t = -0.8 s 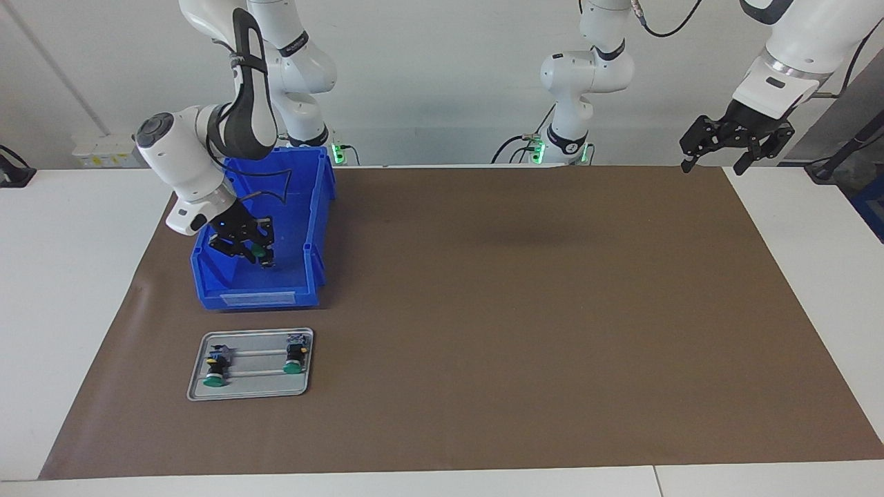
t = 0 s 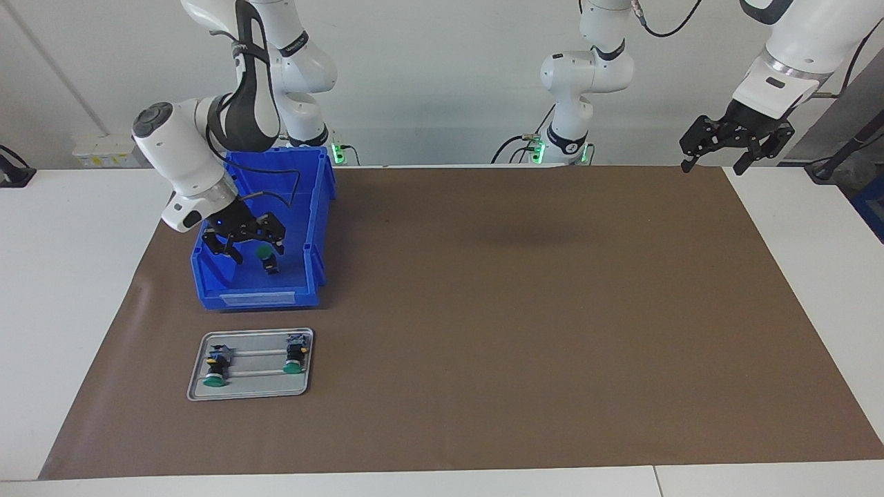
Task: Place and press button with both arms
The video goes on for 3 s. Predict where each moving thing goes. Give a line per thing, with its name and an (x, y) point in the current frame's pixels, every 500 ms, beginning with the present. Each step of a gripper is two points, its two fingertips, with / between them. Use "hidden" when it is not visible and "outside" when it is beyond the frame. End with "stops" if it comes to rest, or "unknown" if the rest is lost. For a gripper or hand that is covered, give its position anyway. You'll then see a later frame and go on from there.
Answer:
robot's right gripper: (243, 261)/(281, 252) (216, 245)/(260, 245) (156, 189)/(204, 198) (154, 179)/(201, 188) (166, 172)/(213, 180) (177, 166)/(225, 173) (175, 167)/(223, 174)

